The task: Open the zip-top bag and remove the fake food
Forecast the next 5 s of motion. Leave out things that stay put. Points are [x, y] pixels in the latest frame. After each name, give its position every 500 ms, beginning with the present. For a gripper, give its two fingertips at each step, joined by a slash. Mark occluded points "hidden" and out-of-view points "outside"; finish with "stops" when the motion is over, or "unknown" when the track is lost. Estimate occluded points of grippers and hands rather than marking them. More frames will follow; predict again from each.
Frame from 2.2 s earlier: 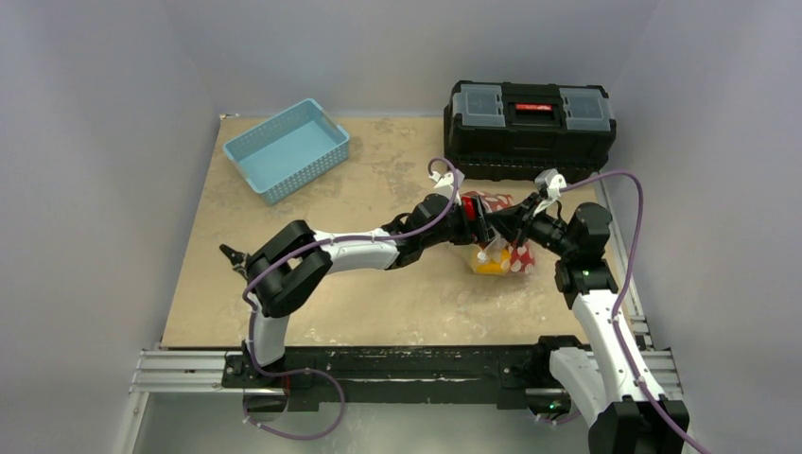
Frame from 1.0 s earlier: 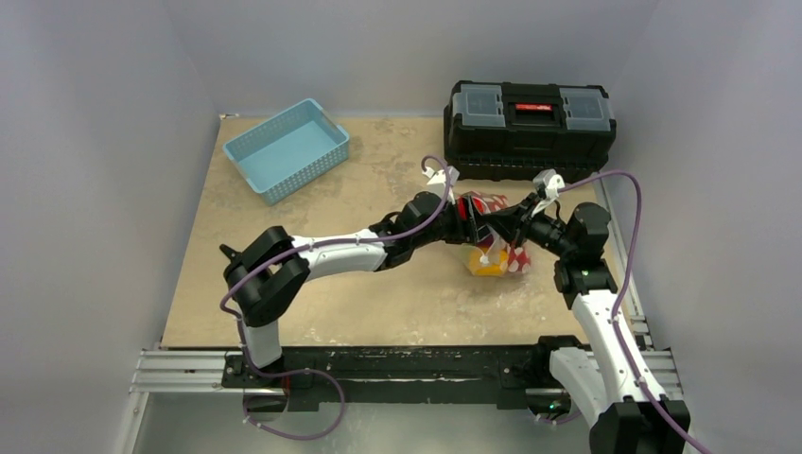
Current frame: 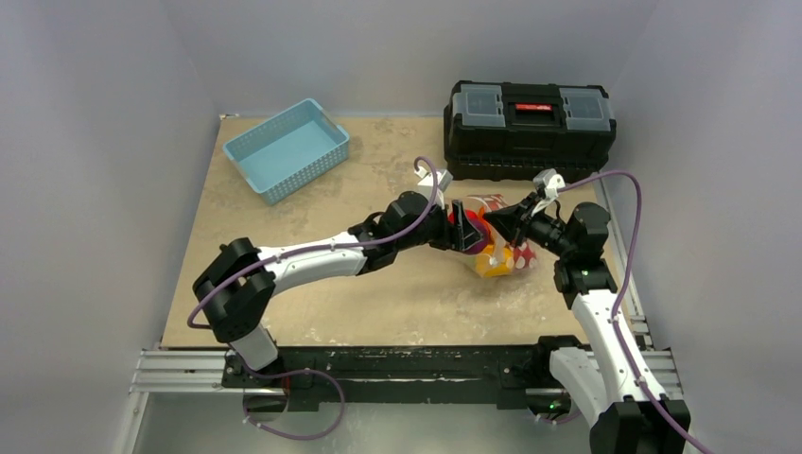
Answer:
purple fake onion: [474, 237] [467, 240] [439, 222] [398, 199] [355, 176] [321, 156] [295, 150] [283, 158] [281, 164] stops
red fake tomato: [465, 225] [465, 229] [461, 236] [460, 238] [460, 238] [459, 239] [459, 240] [458, 240] [457, 242] [457, 245] [460, 253]
robot's left gripper: [463, 232]/[482, 236] [458, 234]/[476, 239] [434, 221]/[452, 225] [389, 195]/[408, 197] [344, 175]/[363, 172] [308, 149]/[328, 143] [282, 151]/[301, 144] [270, 153]/[296, 143] [260, 156]/[290, 144] [286, 179]/[311, 164] [328, 215]/[354, 220]

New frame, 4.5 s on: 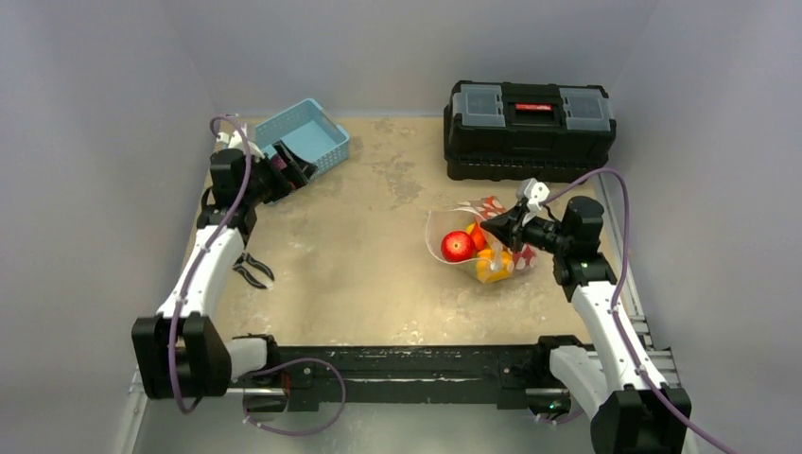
clear zip-top bag with red pattern: [482, 238] [485, 240] [486, 242] [486, 242] [486, 242] [488, 241] [490, 240] [492, 240] [495, 240] stops
red fake tomato: [457, 246] [460, 253] [466, 259] [466, 260] [466, 260] [466, 258] [466, 256] [466, 253] [468, 250] [469, 247] hidden
robot's left gripper: [290, 181]/[315, 167] [329, 218]/[355, 225] [346, 244]/[371, 260] [375, 257]/[402, 279] [373, 256]/[400, 275] [408, 262]/[434, 283] [425, 263]/[452, 282] [434, 258]/[464, 272] [448, 251]/[477, 261] [448, 240]/[480, 255] [449, 239]/[480, 256]
robot's right gripper: [481, 223]/[481, 223] [487, 228]/[487, 228] [496, 230]/[496, 230] [497, 230]/[497, 230] [496, 231]/[496, 231] [496, 227]/[496, 227] stops

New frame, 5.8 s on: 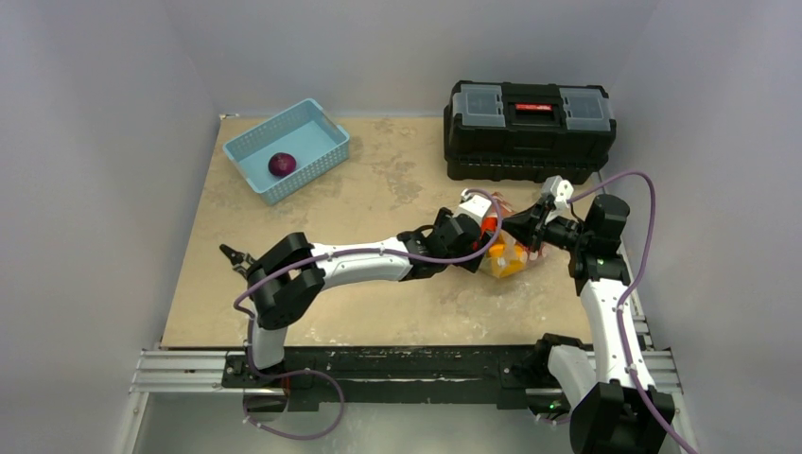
red fake tomato: hidden hidden [462, 243] [460, 242] [457, 240] [447, 234] [405, 207] [369, 182] [337, 155] [307, 150] [284, 155]
robot's left gripper: [453, 239]/[479, 252] [455, 241]/[479, 254] [452, 245]/[477, 257] [451, 242]/[477, 252] [449, 241]/[473, 251] [435, 235]/[457, 242] [392, 206]/[412, 208] [356, 181]/[377, 181] [323, 159]/[345, 154] [293, 151]/[314, 141] [266, 165]/[282, 148]

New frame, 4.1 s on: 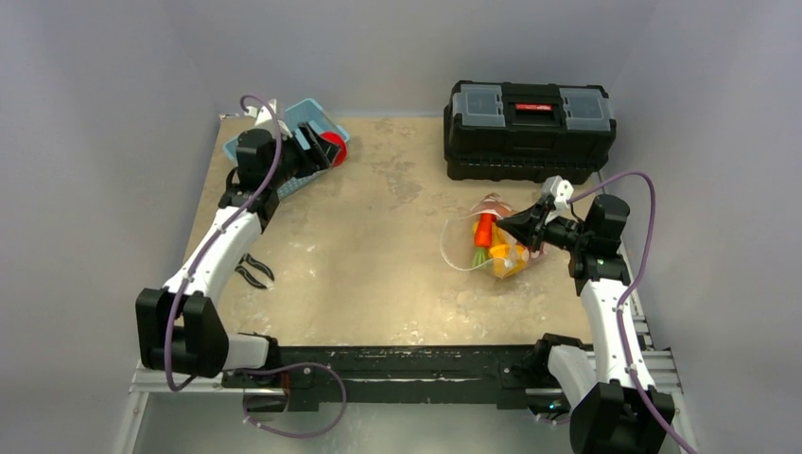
red fake tomato: [328, 149] [299, 150] [280, 157] [262, 165] [262, 163] [263, 171] [264, 173] [266, 172] [272, 171] stops
robot's left gripper: [316, 154]/[338, 148] [287, 154]/[307, 143] [261, 170]/[275, 151] [254, 176]/[264, 154] [254, 172]/[264, 151] [253, 175]/[265, 150] [255, 171]/[267, 147] [268, 157]/[288, 137] [293, 152]/[324, 150] [307, 191]/[333, 191] [364, 234]/[384, 248]

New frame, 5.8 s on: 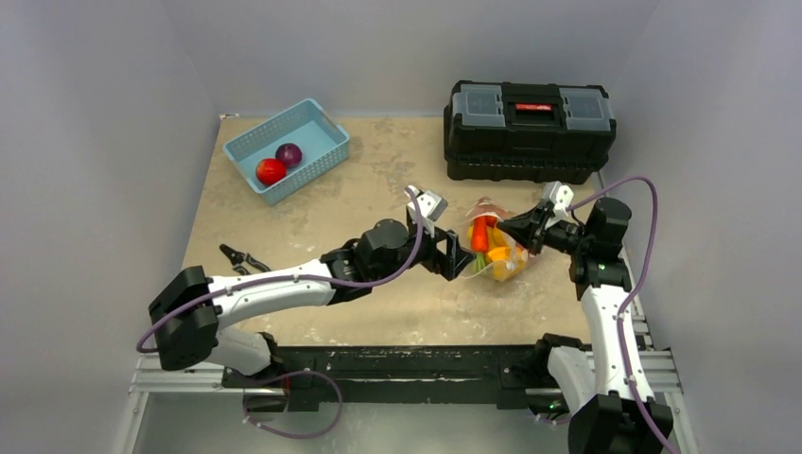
robot's left gripper: [450, 236]/[475, 254] [461, 241]/[480, 248] [466, 241]/[486, 245] [466, 240]/[487, 241] [473, 241]/[490, 243] [473, 243]/[485, 245] [471, 241]/[483, 242] [471, 239]/[482, 238] [467, 240]/[477, 235] [469, 238]/[477, 230] [479, 239]/[487, 230]

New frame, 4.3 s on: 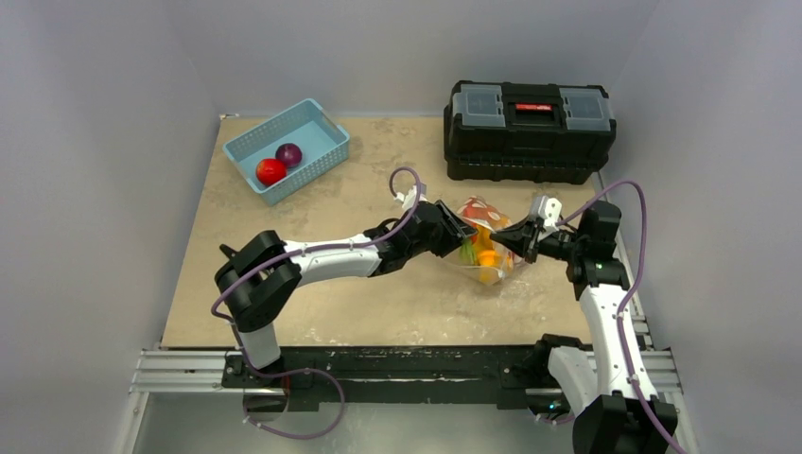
orange fake carrot: [474, 240] [479, 241] [479, 246] [472, 254] [462, 262] [448, 268] [431, 271] [412, 268] [388, 237] [355, 193] [332, 163]
robot's left gripper: [467, 238]/[475, 231] [475, 238]/[482, 230] [478, 248]/[485, 240] [472, 260]/[479, 252] [458, 274]/[466, 268] [443, 280]/[450, 277] [422, 284]/[429, 285] [400, 278]/[407, 282] [376, 247]/[386, 253] [344, 205]/[357, 208] [319, 169]/[333, 171]

